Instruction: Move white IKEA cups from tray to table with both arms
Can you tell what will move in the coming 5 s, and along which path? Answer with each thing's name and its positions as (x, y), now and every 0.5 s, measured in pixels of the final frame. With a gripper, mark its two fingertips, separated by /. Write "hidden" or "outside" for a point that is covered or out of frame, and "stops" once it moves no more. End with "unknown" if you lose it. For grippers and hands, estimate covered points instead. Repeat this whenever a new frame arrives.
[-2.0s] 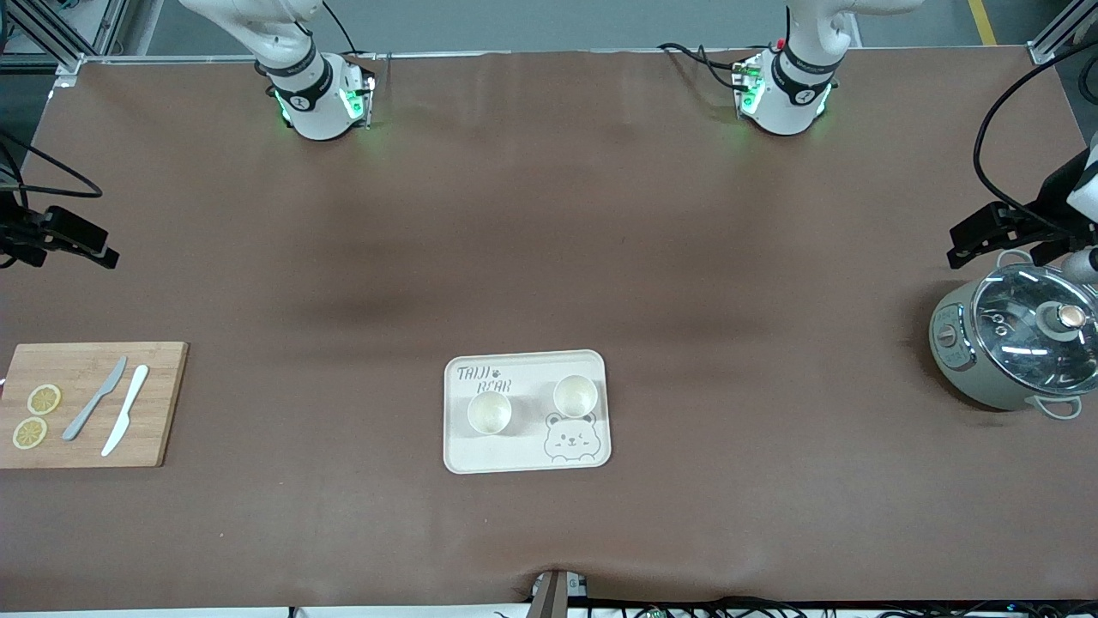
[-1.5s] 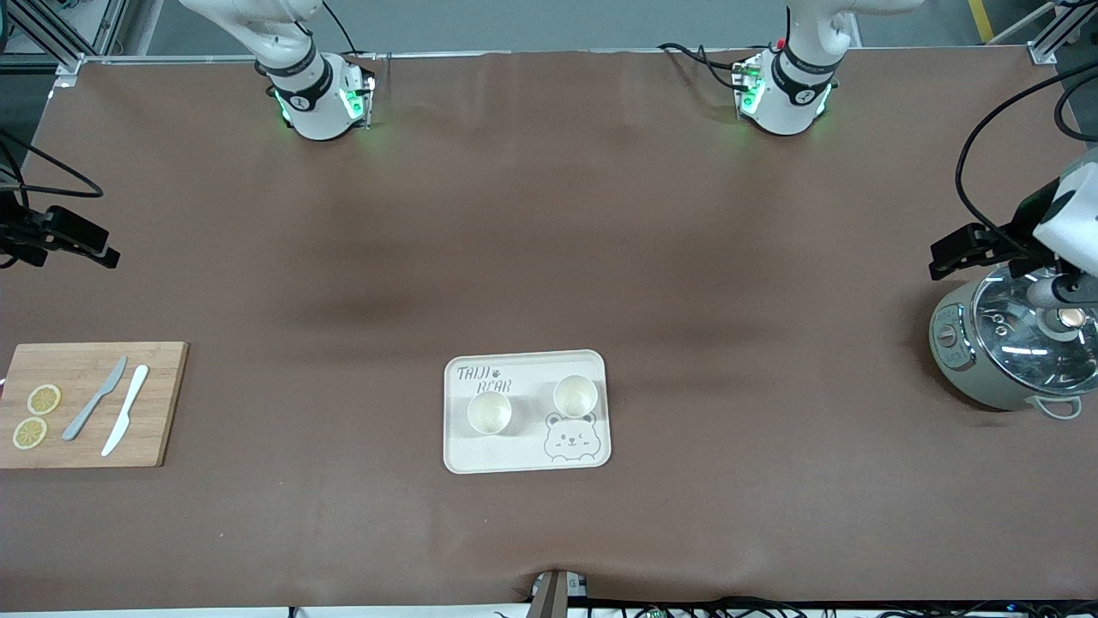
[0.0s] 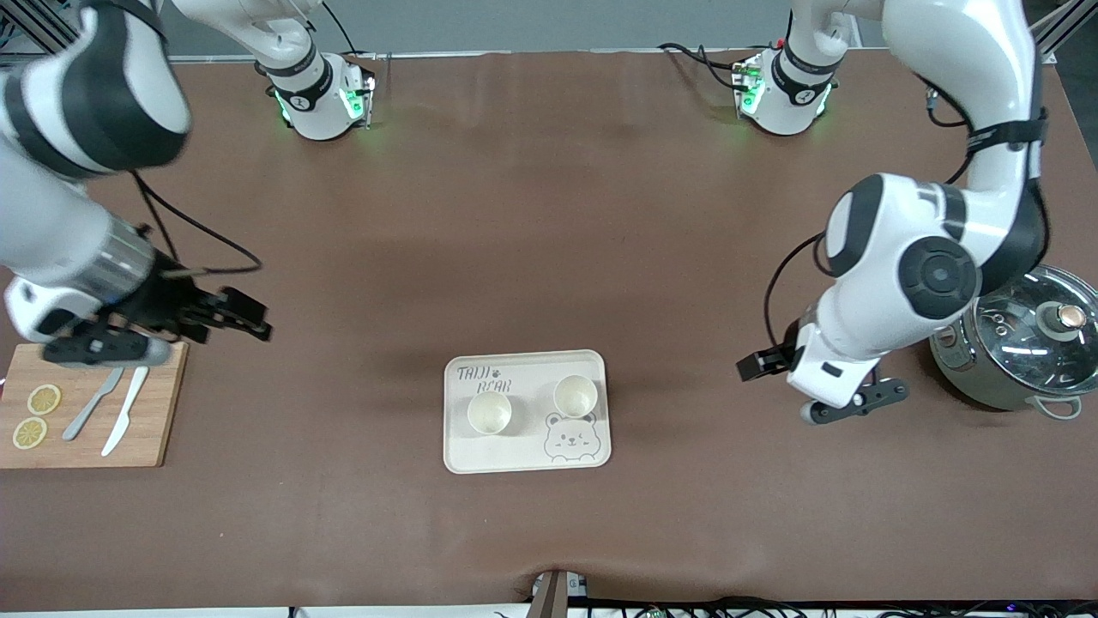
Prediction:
white cup: (489, 412) (489, 412) (489, 412) (489, 412) (489, 412) (489, 412) (489, 412) (489, 409) (485, 409) (451, 408) (339, 403)
white cup: (575, 397) (575, 397) (575, 397) (575, 397) (575, 397) (576, 398) (581, 405) (598, 416) (662, 433) (731, 442) (791, 451)
robot's left gripper: (749, 374)/(803, 358) (664, 405)/(710, 381) (601, 405)/(645, 383) (581, 400)/(624, 380) (573, 398)/(614, 380) (586, 398)/(600, 392) (596, 402)/(597, 401) (610, 411)/(612, 410) (676, 427)/(678, 427) (746, 437)/(748, 436) (808, 445)/(809, 444)
robot's right gripper: (206, 336)/(264, 334) (326, 373)/(379, 377) (403, 381)/(451, 389) (429, 394)/(474, 403) (443, 399)/(487, 407) (451, 401)/(494, 408) (462, 406)/(487, 410) (475, 409)/(476, 410) (475, 410)/(477, 410) (445, 412)/(447, 412) (317, 408)/(318, 408)

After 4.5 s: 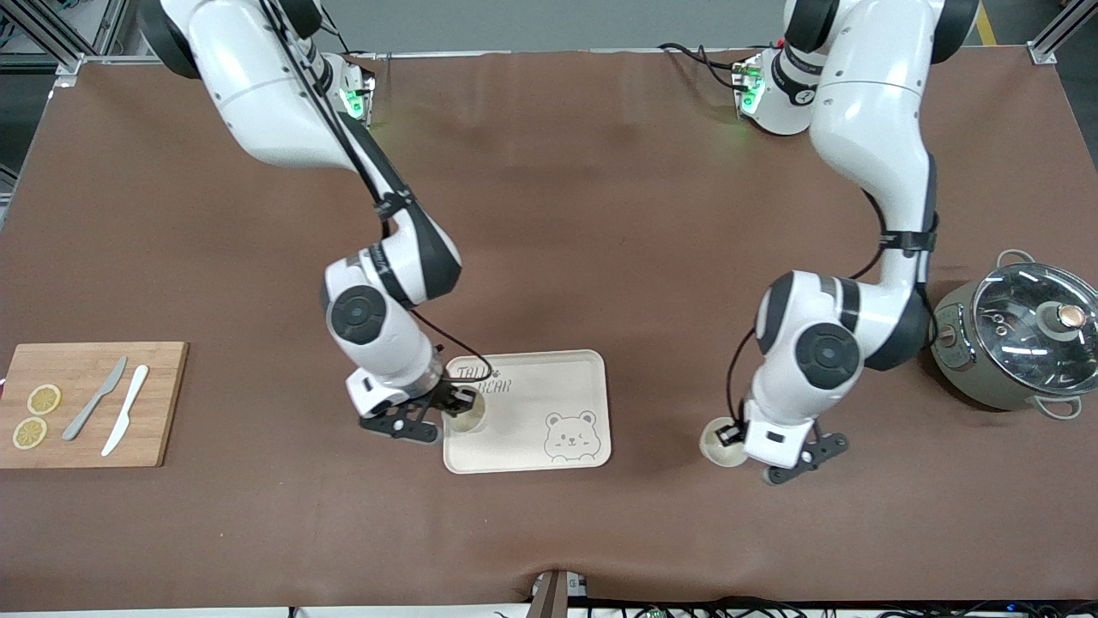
white cup: (461, 409) (349, 403) (252, 398) (213, 400) (237, 407) (252, 412) stops
white cup: (726, 441) (786, 451) (824, 449) (821, 442) stops
robot's left gripper: (738, 436)/(740, 435) (803, 445)/(804, 444) (844, 442)/(846, 441) (837, 437)/(839, 436) (831, 443)/(853, 433) (835, 456)/(880, 437) (863, 449)/(916, 434) (894, 390)/(957, 383) (930, 325)/(998, 320) (952, 271)/(1024, 266) (955, 242)/(1025, 238)
robot's right gripper: (453, 411)/(455, 411) (328, 409)/(330, 408) (230, 406)/(231, 405) (199, 411)/(200, 410) (233, 418)/(234, 417) (240, 421)/(242, 421) (243, 423)/(245, 422) (224, 432)/(254, 421) (184, 425)/(233, 404) (122, 367)/(182, 354) (104, 340)/(166, 340)

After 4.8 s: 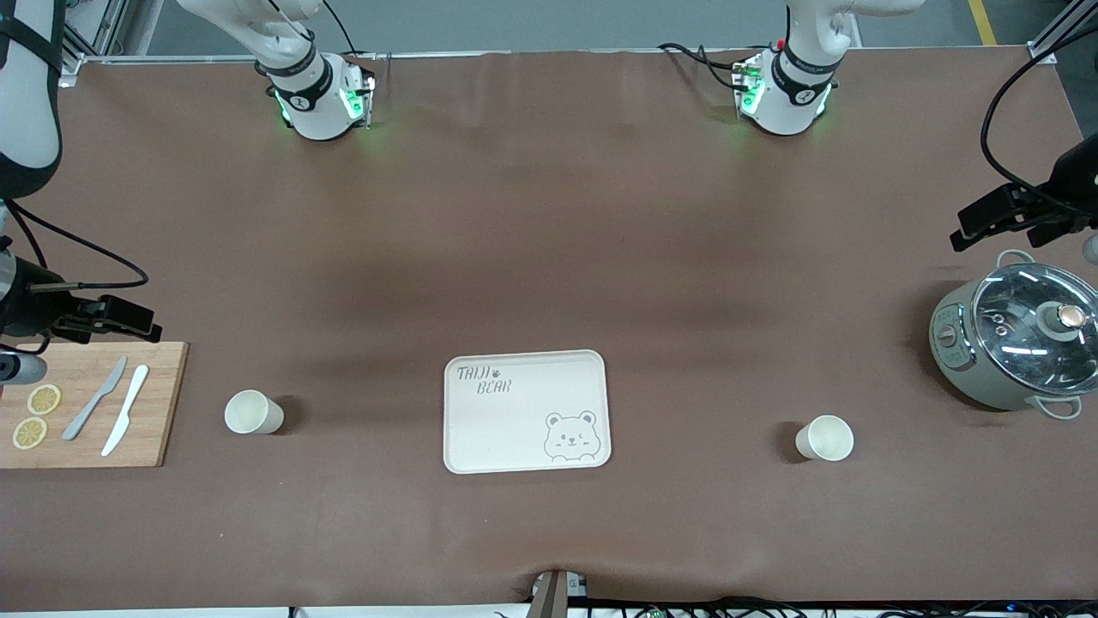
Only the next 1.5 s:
robot's right gripper: (94, 338)/(158, 336) (109, 342)/(171, 344) stops

